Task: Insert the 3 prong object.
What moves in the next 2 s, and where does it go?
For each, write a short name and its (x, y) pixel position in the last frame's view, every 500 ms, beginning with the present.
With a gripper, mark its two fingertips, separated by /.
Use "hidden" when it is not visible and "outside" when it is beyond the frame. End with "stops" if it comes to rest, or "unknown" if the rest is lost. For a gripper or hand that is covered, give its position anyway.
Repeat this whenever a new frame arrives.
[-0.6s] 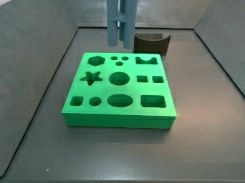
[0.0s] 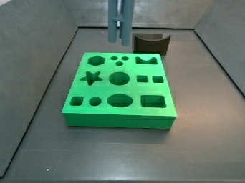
blue three-prong peg: (121, 12) (119, 17) (117, 24) (118, 30) (120, 31)
robot gripper: outside (105, 0)/(134, 4) (104, 5)/(131, 13) (106, 11)/(129, 21) (108, 11)/(131, 22)

